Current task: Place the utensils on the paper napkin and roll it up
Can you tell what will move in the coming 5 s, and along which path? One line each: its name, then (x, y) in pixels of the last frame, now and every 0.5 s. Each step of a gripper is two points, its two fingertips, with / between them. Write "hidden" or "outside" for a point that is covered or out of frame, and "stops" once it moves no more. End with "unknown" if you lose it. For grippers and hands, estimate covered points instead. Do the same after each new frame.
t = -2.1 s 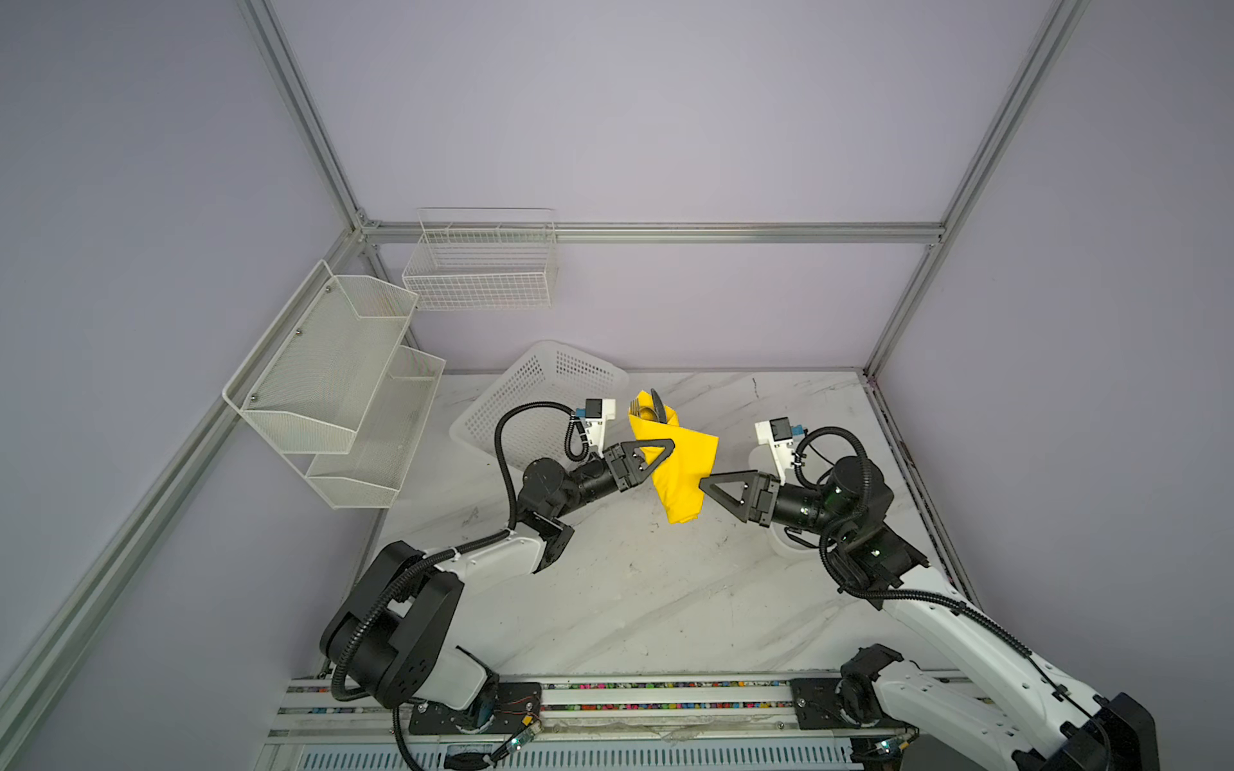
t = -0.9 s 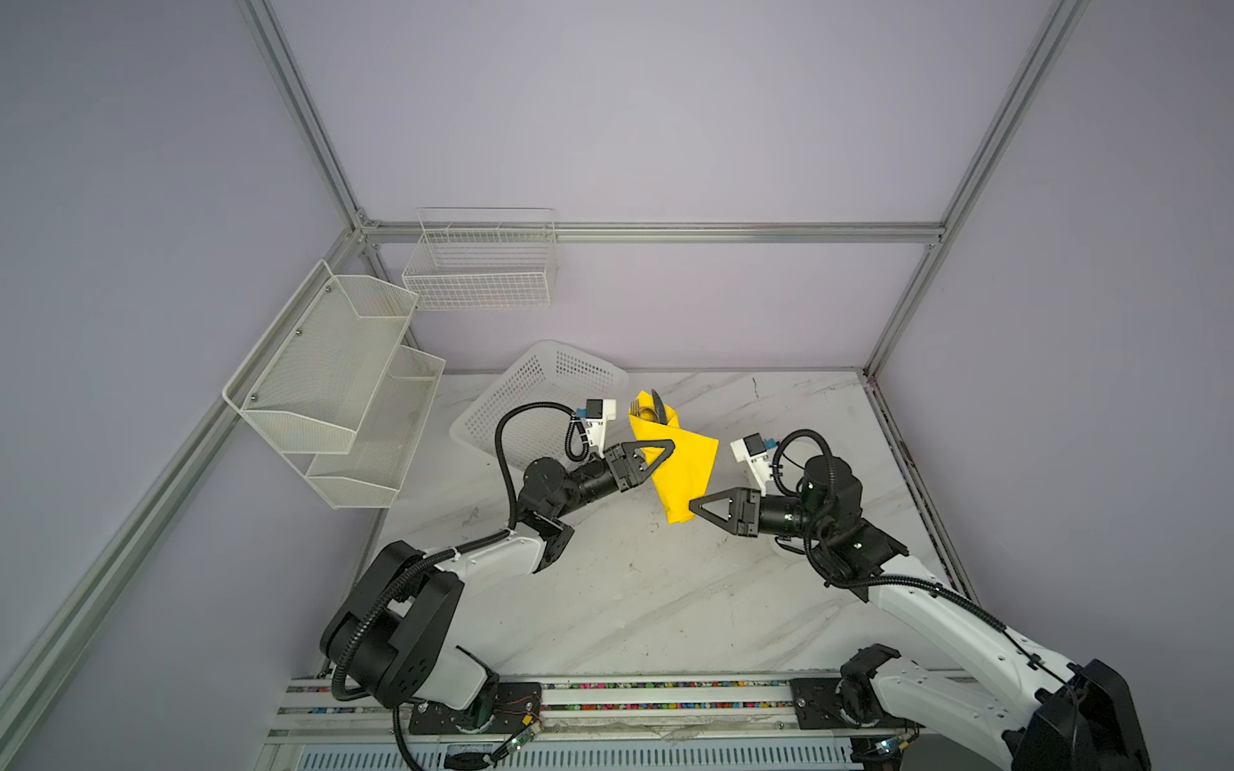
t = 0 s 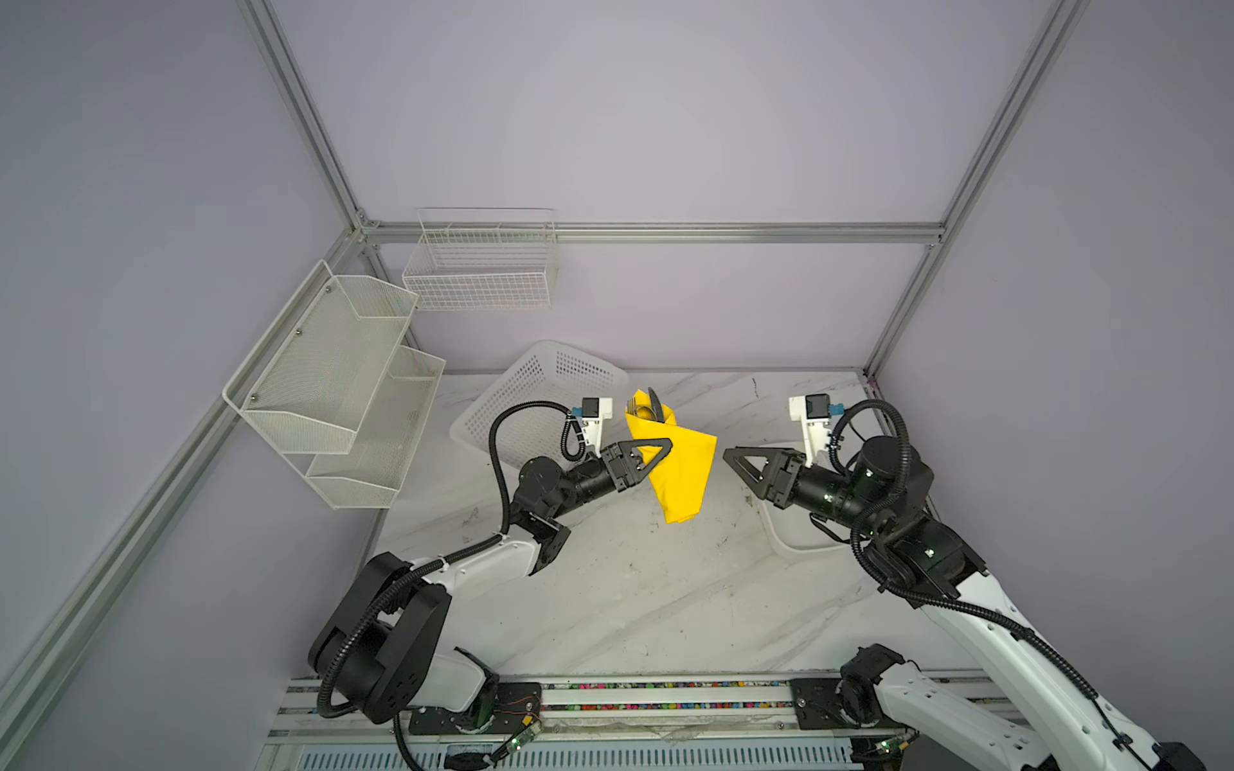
robot's right gripper: (724, 454)/(733, 453) (687, 464)/(698, 461) (700, 472)/(720, 469) (670, 491)/(688, 487) (669, 485)/(677, 484) stops

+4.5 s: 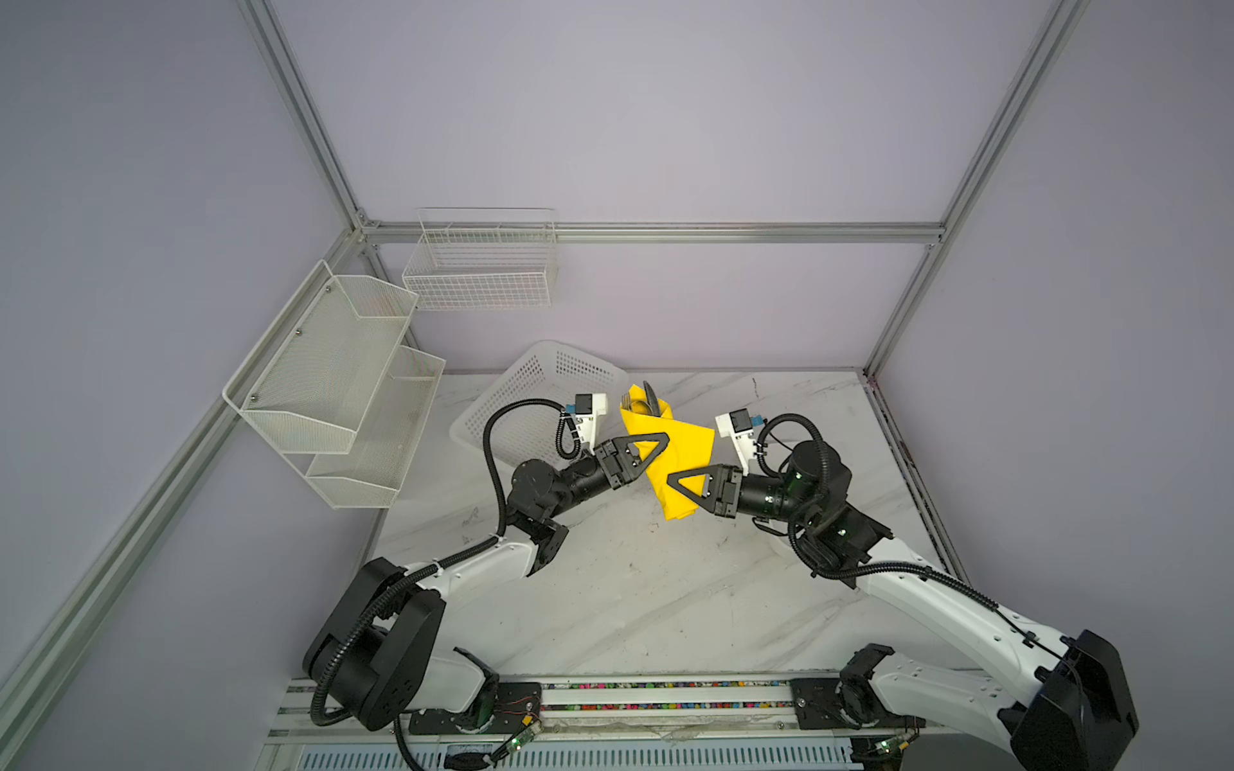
robot's right gripper: (668, 480)/(669, 479) (669, 479)/(670, 479) (669, 478)/(670, 478) (670, 478)/(670, 478) (671, 480)/(673, 479) (709, 450)/(717, 449) (672, 455)/(681, 453) (678, 452)/(689, 450) (674, 458)/(686, 458) (672, 448)/(679, 448) (678, 438)/(686, 440)

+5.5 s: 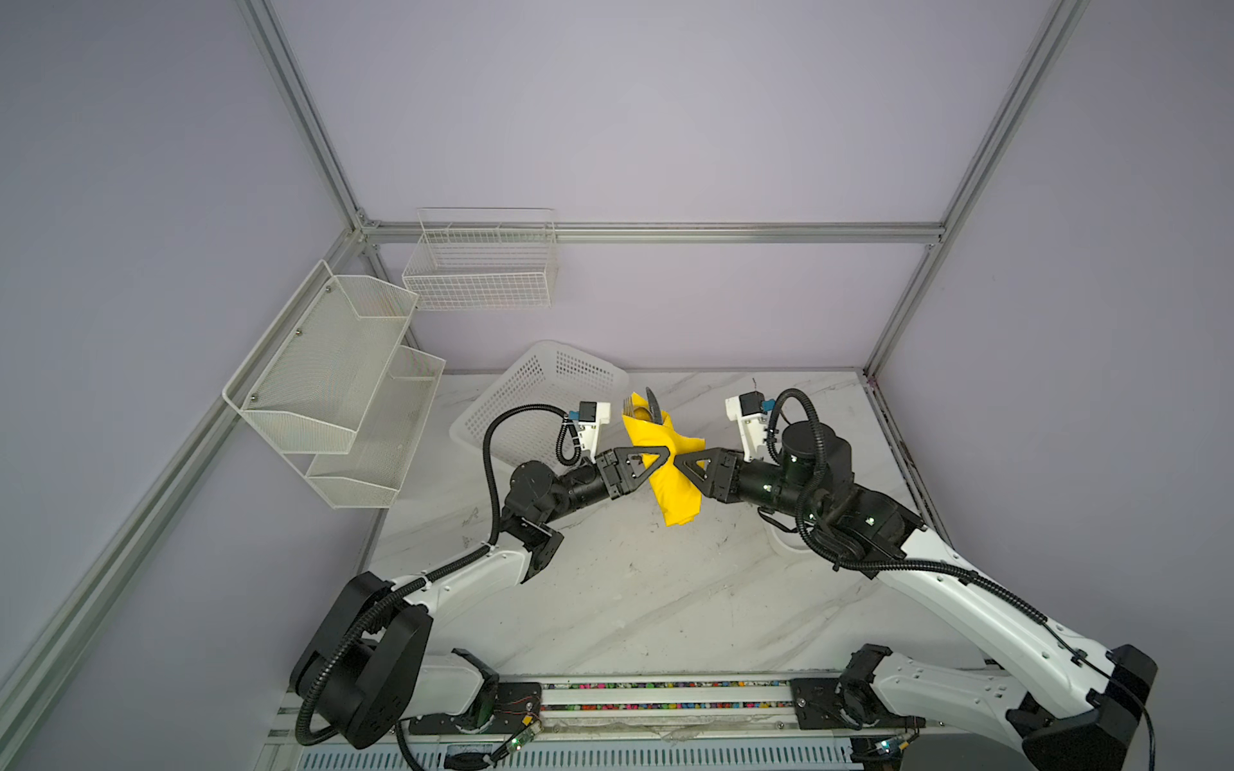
robot's right gripper: (675, 459)/(686, 460) (670, 466)/(682, 466) (664, 478)/(674, 477) (656, 485)/(661, 483) (656, 489)/(658, 488) (658, 489)/(660, 488) (658, 487)/(659, 486) (659, 488)/(661, 487) stops

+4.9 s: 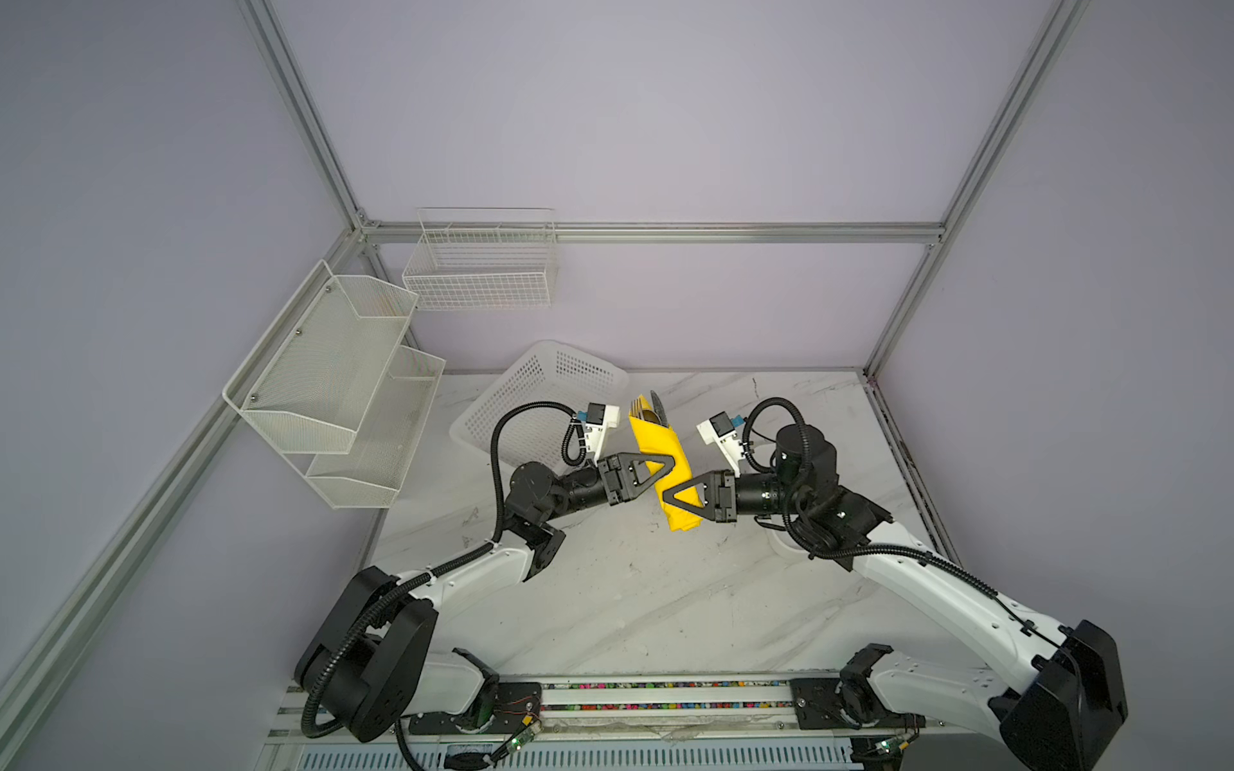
robot's right gripper: (664, 496)/(665, 495) (665, 495)/(666, 495) (681, 489)/(686, 487) (703, 494)/(710, 493) (706, 502)/(711, 501) (701, 489)/(710, 487) (707, 495)/(716, 494) (704, 500)/(712, 499) (704, 516)/(712, 515) (704, 469)/(715, 463) (672, 491)/(676, 486)

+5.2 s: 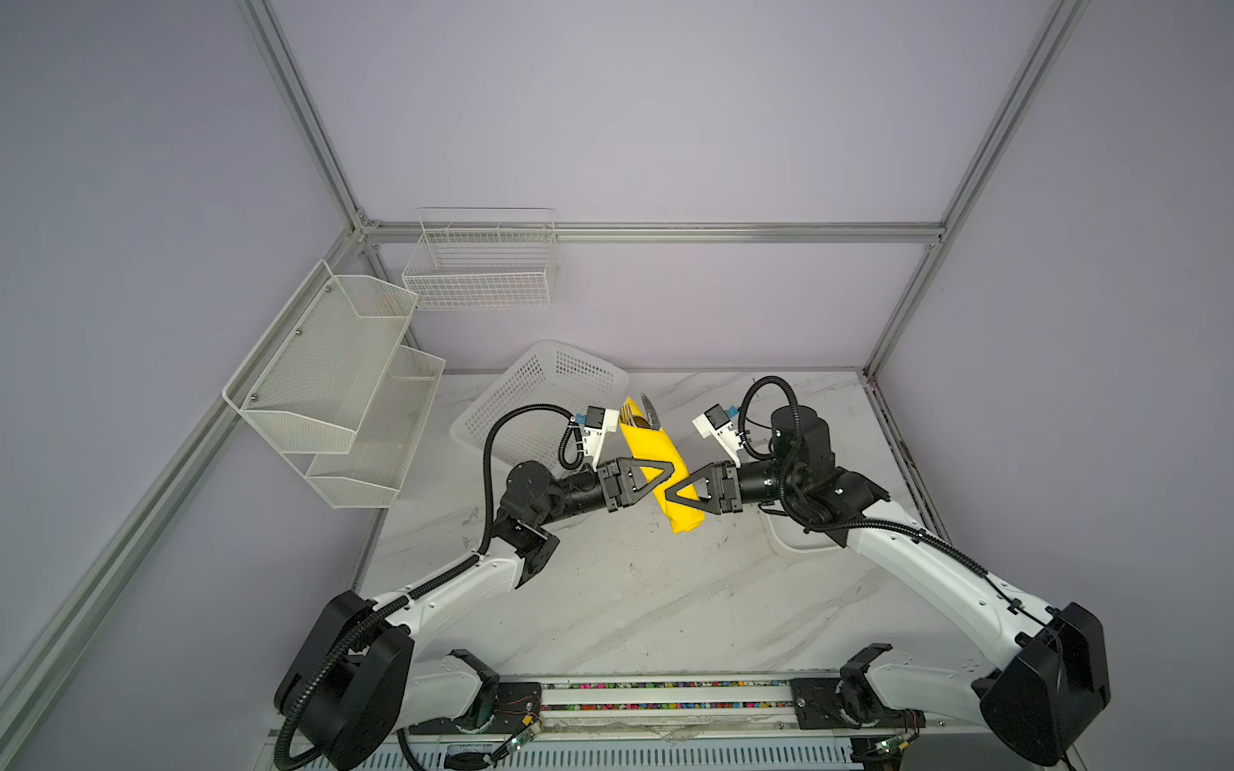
yellow napkin with utensils: (663, 468) (663, 468) (664, 467) (670, 458) (678, 447) (683, 445) (687, 445) (692, 445) (696, 445) stops
white perforated plastic basket: (540, 409) (540, 409) (540, 409) (540, 409) (540, 409) (540, 409) (542, 409) (547, 410) (571, 422) (592, 447) (600, 459)
robot's left gripper: (672, 468)/(672, 469) (672, 469)/(673, 469) (673, 468)/(673, 469) (664, 464)/(670, 465) (588, 462)/(614, 461) (532, 453)/(570, 446) (547, 460)/(580, 451) (568, 466)/(596, 458) (597, 479)/(623, 471) (645, 506)/(669, 496) (654, 471)/(677, 463)
robot's right gripper: (666, 496)/(669, 493) (665, 497)/(666, 494) (664, 495)/(665, 493) (666, 482)/(667, 481) (675, 466)/(678, 466) (677, 468)/(681, 468) (684, 466)/(687, 466) (686, 469)/(689, 469) (688, 467)/(692, 467) stops

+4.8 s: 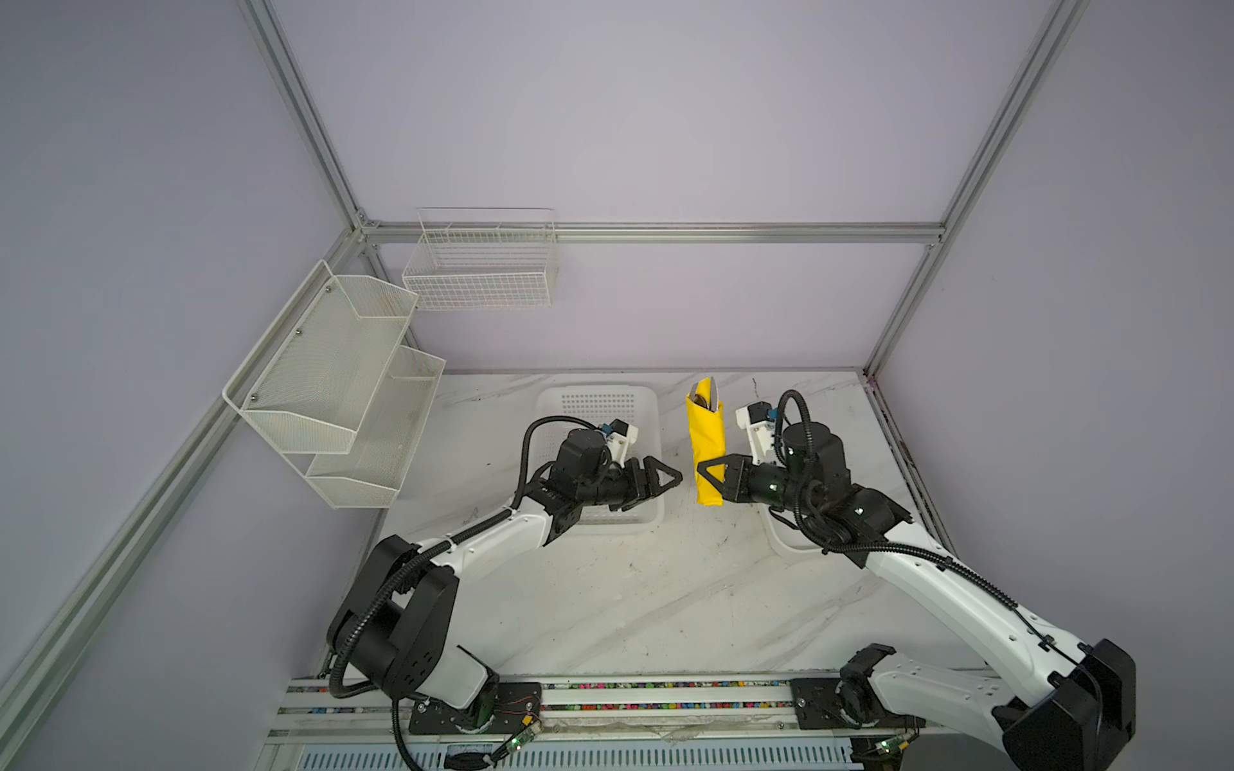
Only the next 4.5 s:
yellow napkin with utensils: (708, 443) (698, 443) (694, 439) (688, 436) (679, 438) stops
robot's left gripper: (660, 489)/(681, 478) (647, 449)/(669, 447) (646, 438)/(658, 435) (657, 431)/(662, 426) (666, 438)/(670, 432) stops
robot's right gripper: (699, 467)/(702, 467) (691, 468)/(695, 468) (686, 463)/(689, 463) (680, 460)/(683, 460) (672, 463)/(674, 462) stops

